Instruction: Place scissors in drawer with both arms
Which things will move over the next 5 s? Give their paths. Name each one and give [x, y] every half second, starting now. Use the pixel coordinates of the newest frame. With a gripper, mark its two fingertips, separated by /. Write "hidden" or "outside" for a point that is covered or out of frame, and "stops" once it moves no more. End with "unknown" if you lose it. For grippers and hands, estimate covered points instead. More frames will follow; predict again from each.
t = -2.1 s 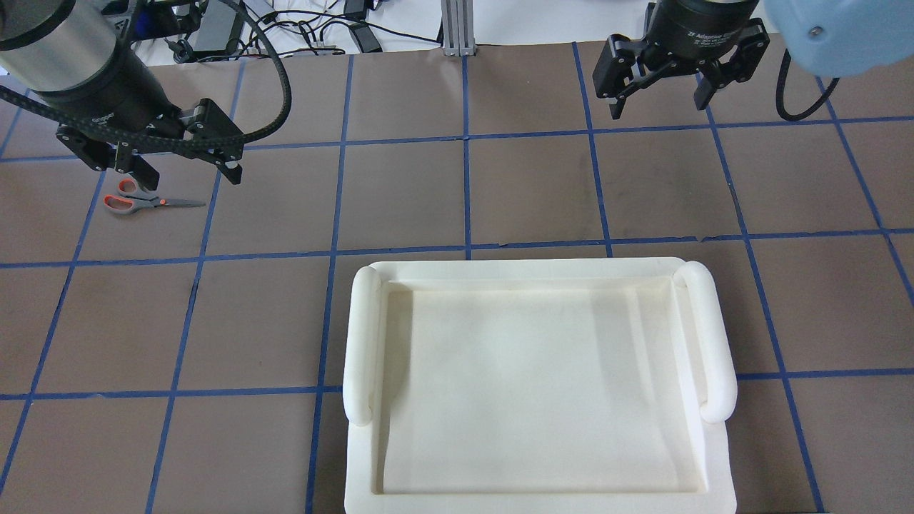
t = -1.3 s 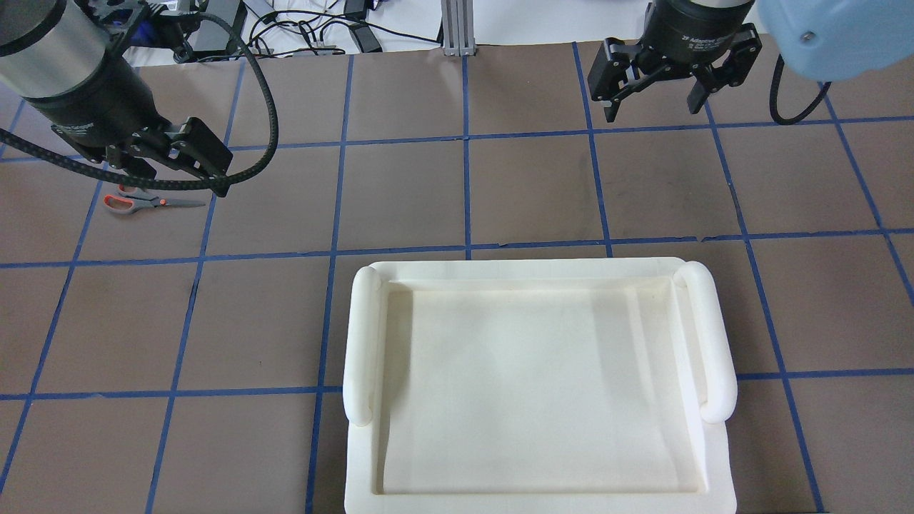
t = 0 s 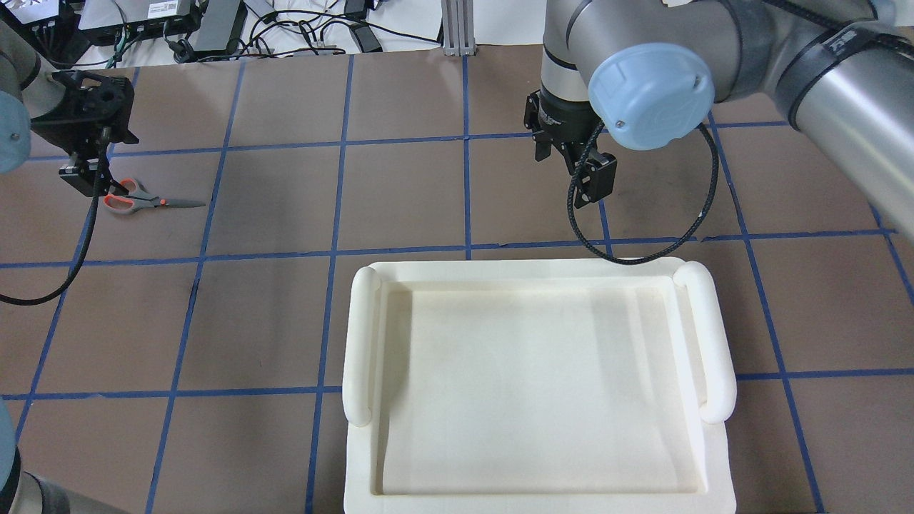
orange-handled scissors: [149, 200] [149, 200] [149, 200] [149, 200] [149, 200] [149, 200] [147, 200] [144, 195] [141, 186] [146, 181] [155, 178]
robot's left gripper: [136, 147]/[127, 194] [137, 165]/[116, 206] [148, 178]/[126, 215] [156, 185]/[137, 220] [161, 188]/[144, 222] [163, 190]/[147, 222] [159, 195]/[150, 214] [154, 194]/[148, 206] [148, 184]/[142, 197] [157, 175]/[151, 189] [162, 173]/[157, 187]
robot's right gripper: [547, 159]/[583, 202] [522, 191]/[542, 235] [507, 214]/[517, 257] [505, 227]/[510, 268] [508, 232]/[511, 273] [510, 240]/[512, 280] [512, 247]/[513, 286] [510, 249]/[512, 287] [509, 250]/[511, 287] stops

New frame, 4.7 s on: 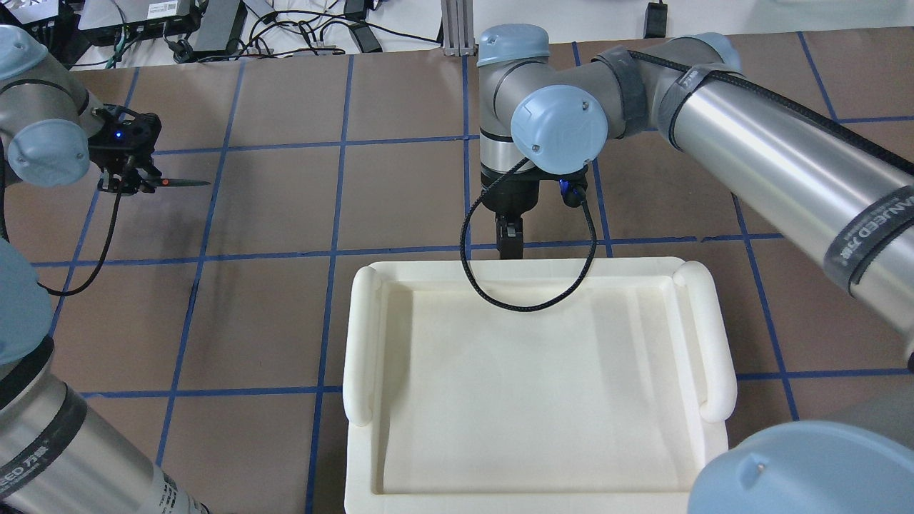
orange-handled scissors: [151, 181] [159, 175] [166, 168] [172, 164] [177, 164] [187, 162] [200, 159] [217, 159] [220, 164] stops
wooden drawer with white handle: hidden hidden hidden [511, 312] [511, 303] [510, 291] [508, 278] [507, 265] [507, 254] [509, 246] [510, 242]
robot's left gripper: [160, 177]/[155, 191] [170, 167]/[164, 181] [173, 161]/[168, 175] [181, 157]/[176, 171] [183, 159]/[178, 173] [186, 158]/[181, 173] [206, 154]/[201, 169] [222, 154]/[217, 169] [226, 160]/[221, 175] stops
robot's right gripper: [507, 251]/[509, 288] [503, 259]/[505, 296] [496, 244]/[501, 282] [496, 228]/[505, 268] [495, 217]/[505, 257] [491, 204]/[501, 243] [490, 194]/[501, 232] [489, 183]/[501, 221] [488, 172]/[501, 209] [491, 165]/[505, 202] [489, 162]/[503, 198]

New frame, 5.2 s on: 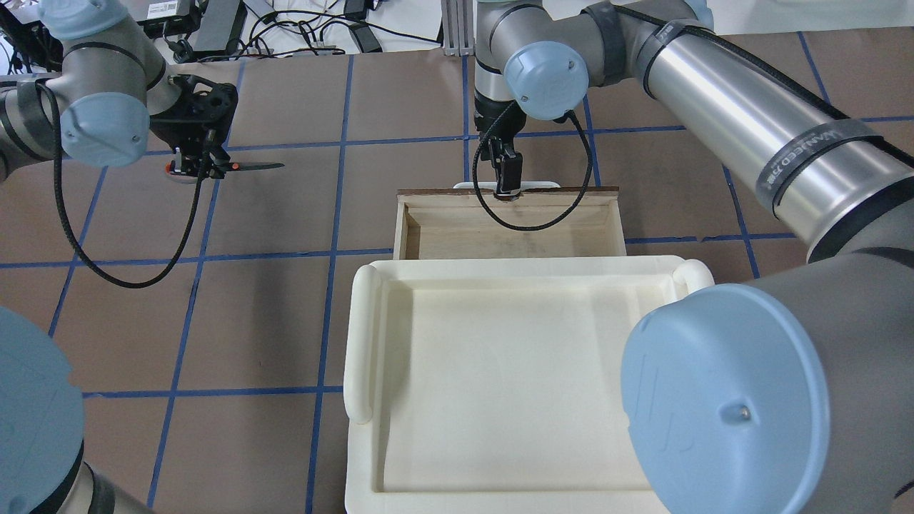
orange-handled scissors: [221, 167] [221, 166] [221, 165] [227, 163] [251, 160] [276, 156] [313, 162] [369, 181] [425, 199] [469, 217] [481, 231]
robot's left gripper: [227, 162]/[223, 177] [227, 162]/[223, 176] [227, 162]/[222, 176] [227, 159]/[222, 174] [238, 146]/[234, 162] [266, 146]/[261, 163] [315, 150]/[310, 168] [387, 163]/[385, 181] [439, 188]/[439, 207] [462, 211]/[463, 230] [473, 227]/[475, 245]
robot's right gripper: [489, 161]/[503, 198] [489, 162]/[503, 197] [488, 160]/[503, 196] [486, 154]/[501, 190] [489, 143]/[504, 182] [519, 109]/[551, 148] [591, 83]/[652, 111] [651, 67]/[730, 79] [646, 71]/[729, 72] [644, 88]/[726, 85] [645, 90]/[727, 84]

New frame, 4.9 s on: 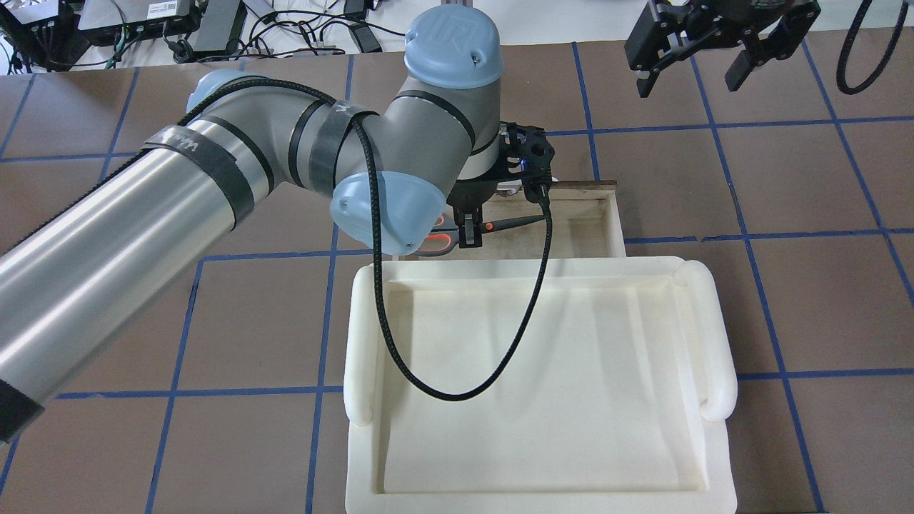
orange-handled scissors: [478, 228] [490, 240] [500, 249] [503, 255] [503, 257] [507, 257] stops
robot's left gripper: [470, 223]/[472, 242] [480, 235]/[483, 253] [489, 245]/[492, 262] [491, 253]/[494, 270] [493, 255]/[495, 272] [506, 255]/[509, 272] [507, 254]/[511, 275] [507, 235]/[516, 280] [494, 187]/[509, 235] [429, 141]/[460, 187] [317, 136]/[369, 172]
robot's right gripper: [645, 90]/[726, 85] [645, 90]/[727, 85] [645, 95]/[727, 89] [646, 95]/[728, 90] [648, 96]/[730, 91] [649, 97]/[731, 91] [650, 99]/[732, 93] [648, 105]/[729, 100] stops

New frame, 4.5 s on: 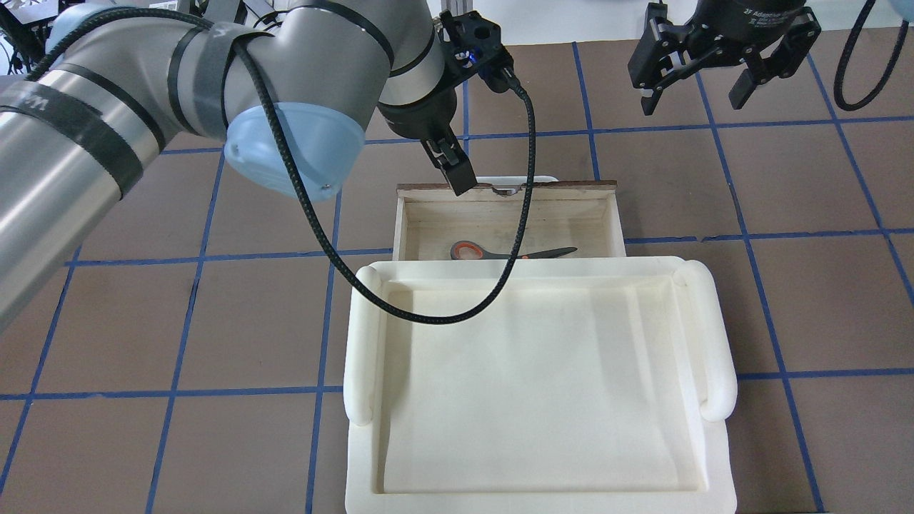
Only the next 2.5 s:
robot's left gripper: [433, 141]/[463, 188] [326, 136]/[377, 173] [227, 136]/[291, 159] [197, 179]/[270, 185] [161, 168]/[237, 164] [161, 174]/[237, 166]

